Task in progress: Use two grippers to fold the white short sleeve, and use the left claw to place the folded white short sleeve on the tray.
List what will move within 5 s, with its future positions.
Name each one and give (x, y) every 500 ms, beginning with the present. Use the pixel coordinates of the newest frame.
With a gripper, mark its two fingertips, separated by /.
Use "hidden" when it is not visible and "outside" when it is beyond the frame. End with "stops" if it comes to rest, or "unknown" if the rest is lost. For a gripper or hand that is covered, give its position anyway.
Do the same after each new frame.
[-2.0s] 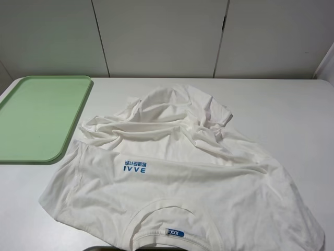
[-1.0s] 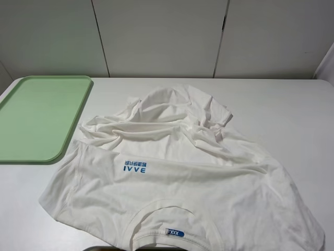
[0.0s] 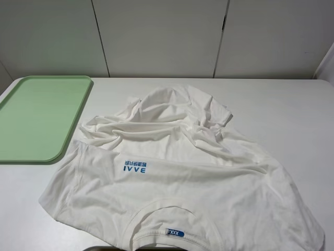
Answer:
left gripper: outside outside outside outside outside (28, 115)/(30, 110) (66, 121)/(69, 116) (81, 120)/(85, 116) (89, 118)/(93, 114) (95, 117)/(99, 113) (95, 117)/(99, 113)
right gripper: outside outside (314, 183)/(313, 177) (285, 163)/(283, 157) (268, 153)/(266, 147) (260, 155)/(258, 150) (260, 165)/(256, 160) (263, 172)/(258, 166) (268, 180)/(261, 172) (275, 186)/(267, 177) (280, 188)/(276, 181)

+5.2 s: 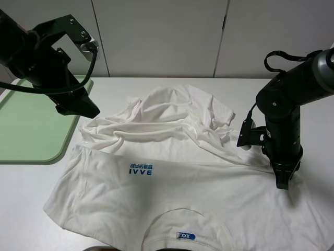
white short-sleeve shirt: (185, 179) (185, 179) (185, 179) (185, 179) (184, 179) (186, 163) (191, 130) (197, 95) (197, 83) (186, 106) (181, 124)
left gripper: (95, 117)/(99, 113) (93, 132)/(93, 127) (91, 147)/(87, 141) (90, 163)/(83, 153) (88, 165)/(84, 159) (84, 139)/(86, 136) outside outside outside outside (75, 73)/(77, 70)
right gripper: (282, 188)/(280, 183) (282, 188)/(280, 183) (282, 188)/(280, 183) (282, 188)/(279, 183) (281, 188)/(279, 183) (285, 170)/(284, 165) outside outside outside outside (280, 65)/(279, 61)

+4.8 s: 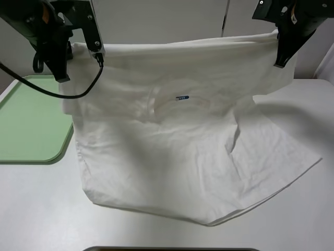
white short-sleeve shirt: (180, 120) (183, 131) (184, 146) (185, 160) (186, 166) (185, 167) (185, 166) (185, 168) (186, 175) (183, 179) (178, 182)
left gripper: (73, 66)/(75, 63) (79, 83)/(81, 80) (77, 113)/(79, 111) (70, 155)/(73, 152) (67, 174)/(70, 171) (68, 169)/(70, 165) (69, 156)/(72, 153) (67, 166)/(71, 161) (61, 181)/(67, 171) (60, 191)/(74, 162) (55, 179)/(68, 130)
right gripper: (279, 61)/(278, 56) (282, 72)/(281, 69) (285, 100)/(284, 96) (288, 128)/(287, 125) (290, 142)/(289, 139) (291, 139)/(290, 136) (293, 126)/(292, 123) (299, 130)/(297, 126) (308, 153)/(305, 142) (307, 157)/(301, 132) (305, 150)/(310, 130)

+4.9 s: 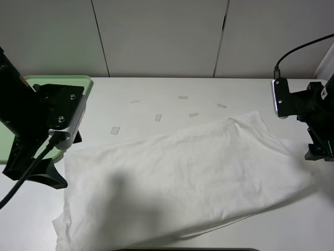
left gripper: (64, 186)/(79, 141) (28, 154)/(32, 97) outside outside outside outside outside outside outside outside outside
right gripper: (306, 158)/(310, 134) (299, 125)/(308, 117) (296, 113)/(301, 109) (297, 90)/(297, 86) (303, 81)/(301, 75) (298, 81)/(297, 74) (291, 80)/(290, 73) (285, 86)/(284, 79) (267, 102)/(266, 95) (237, 123)/(241, 116) (241, 125)/(269, 119)

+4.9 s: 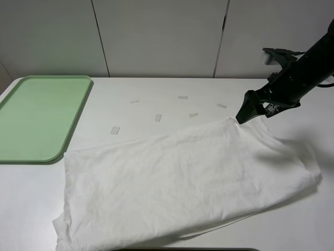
white short-sleeve shirt: (178, 182) (178, 182) (177, 182) (176, 181) (178, 182) (194, 170) (190, 170) (180, 173) (176, 173) (180, 171) (184, 169)
right gripper: (239, 122)/(267, 116) (254, 139)/(278, 135) (247, 140)/(272, 136) (240, 140)/(266, 137) (250, 145)/(262, 142) (265, 125)/(269, 123) (245, 123)/(249, 121) (220, 132)/(223, 130) (215, 134)/(219, 132) (233, 133)/(237, 131) (252, 131)/(255, 129)

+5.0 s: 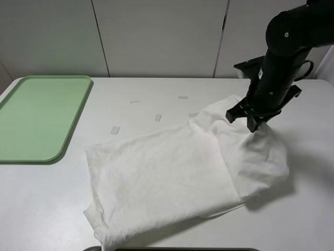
white short-sleeve shirt: (184, 169) (180, 171) (177, 172) (173, 173) (172, 176) (172, 176) (172, 176) (172, 176) (170, 176) stops
right gripper: (252, 131)/(255, 129) (238, 133)/(241, 131) (224, 134)/(228, 132) (211, 136)/(215, 134) (180, 132)/(200, 132) (196, 134)/(217, 130) (240, 130)/(267, 120) (246, 145)/(282, 138) (201, 147)/(243, 151) (171, 148)/(211, 165) (150, 134)/(185, 158)

